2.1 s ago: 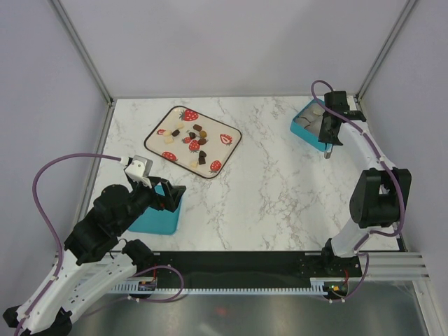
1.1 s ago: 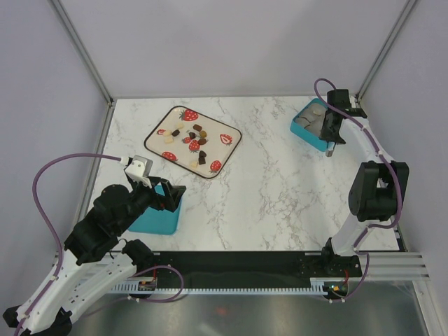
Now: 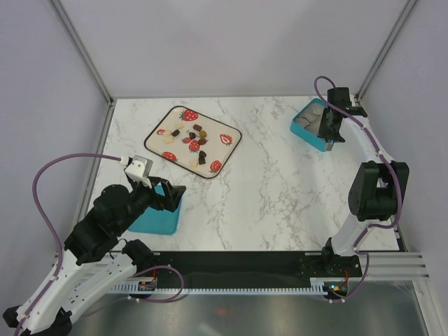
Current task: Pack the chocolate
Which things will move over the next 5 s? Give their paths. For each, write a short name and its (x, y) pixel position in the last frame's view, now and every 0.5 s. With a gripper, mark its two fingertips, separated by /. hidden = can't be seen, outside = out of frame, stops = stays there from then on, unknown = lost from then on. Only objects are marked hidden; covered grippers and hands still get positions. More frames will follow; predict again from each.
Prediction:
metal tongs: (329, 131) (283, 132) (224, 164) (217, 172) (217, 179) (216, 178) (216, 176) (240, 154) (295, 133) (319, 132) (319, 130)
robot's right gripper: (325, 138)/(336, 141) (279, 134)/(291, 134) (219, 166)/(229, 162) (213, 175)/(223, 171) (214, 181)/(224, 177) (211, 179)/(219, 175) (213, 179)/(220, 176) (232, 156)/(238, 154) (302, 127)/(309, 128) (319, 135)/(326, 136) (316, 133)/(323, 135)

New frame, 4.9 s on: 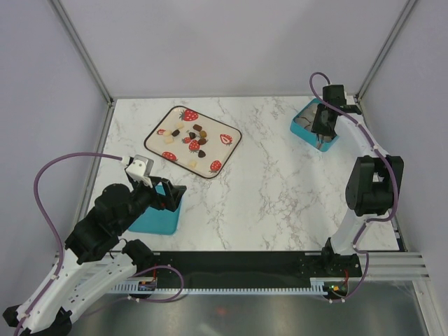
metal tongs: (319, 130) (318, 131) (320, 126) (299, 127) (259, 143) (229, 162) (219, 169) (218, 168) (218, 167) (258, 147) (298, 128)
robot's right gripper: (316, 133)/(324, 134) (315, 134)/(323, 136) (315, 133)/(324, 135) (309, 121)/(319, 123) (250, 149)/(259, 147) (220, 169)/(230, 164) (216, 172)/(225, 167) (214, 171)/(222, 166) (217, 169)/(224, 166) (229, 154)/(236, 151) (294, 127)/(302, 127)

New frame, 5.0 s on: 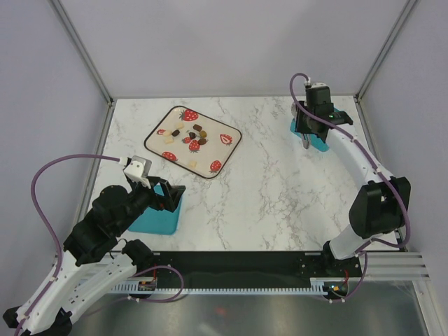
metal tongs: (302, 126) (316, 123) (315, 121) (314, 119) (312, 117) (295, 118) (238, 147) (214, 171) (211, 174) stops
robot's right gripper: (298, 127)/(305, 127) (313, 127)/(320, 129) (311, 126)/(318, 127) (309, 124)/(317, 126) (309, 122)/(318, 124) (291, 117)/(300, 118) (232, 154)/(241, 151) (211, 176)/(220, 170) (210, 178)/(219, 172) stops

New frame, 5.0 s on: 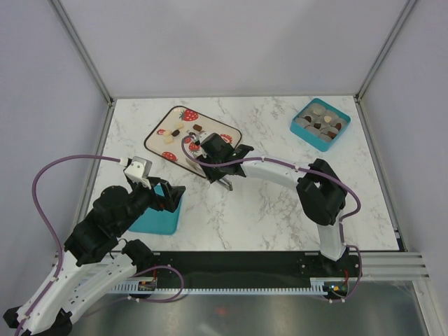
metal tongs: (210, 174) (220, 167) (267, 137) (297, 135) (308, 134) (307, 134) (308, 123) (265, 129) (226, 149) (220, 157) (215, 152)
square white chocolate: (193, 163) (205, 155) (247, 118) hidden hidden hidden (301, 123) hidden (301, 123) stops
robot's right gripper: (208, 177)/(216, 172) (216, 172)/(222, 168) (275, 134)/(282, 133) (308, 135)/(315, 136) (307, 135)/(314, 136) (304, 137)/(313, 138) (305, 128)/(314, 129) (267, 125)/(277, 125) (224, 152)/(233, 148) (215, 162)/(223, 157) (210, 155)/(219, 150)

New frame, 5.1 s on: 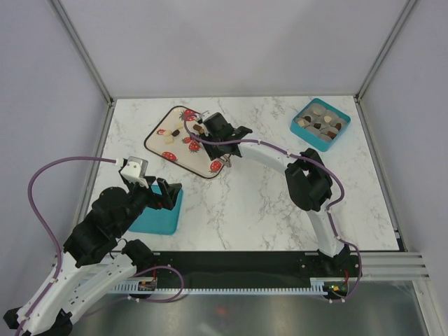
metal tongs: (214, 150) (220, 151) (226, 150) (229, 150) (225, 153) (227, 151) (242, 143) (299, 135) (322, 138) (323, 142) (322, 144)
brown oval chocolate: hidden hidden hidden (210, 138) (210, 138) (213, 137) (228, 127) (292, 118) (317, 121) (318, 125) (318, 126)
robot's right gripper: (210, 155)/(218, 150) (218, 157)/(223, 154) (224, 153)/(230, 150) (227, 155)/(235, 151) (222, 155)/(230, 151) (223, 153)/(229, 150) (238, 144)/(244, 142) (301, 131)/(308, 132) (325, 138)/(331, 140) (320, 145)/(327, 147) (318, 146)/(326, 149)

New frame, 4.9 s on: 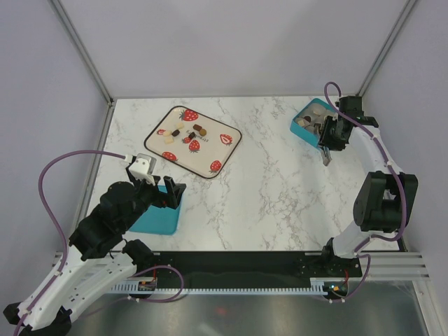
metal tongs: (323, 144) (321, 145) (319, 140) (291, 135) (222, 146) (217, 146) (221, 147) (259, 146) (316, 145) (319, 130) (326, 126)
round caramel chocolate: (202, 132) (202, 132) (202, 132) (202, 132) (202, 132) (203, 132) (208, 132) (247, 129) hidden hidden hidden
robot's left gripper: (160, 177)/(185, 184) (160, 177)/(185, 184) (160, 177)/(185, 184) (160, 177)/(184, 184) (158, 177)/(182, 184) (158, 177)/(182, 184) (158, 177)/(182, 184) (158, 177)/(182, 184) (159, 177)/(183, 185) (165, 180)/(188, 183) (165, 166)/(189, 166)
robot's right gripper: (319, 146)/(326, 148) (316, 147)/(325, 149) (316, 146)/(325, 149) (277, 134)/(286, 135) (222, 150)/(230, 146) (214, 148)/(223, 144) (216, 148)/(223, 145) (252, 149)/(258, 147) (311, 149)/(319, 150) (315, 133)/(322, 135) (322, 132)/(329, 134)

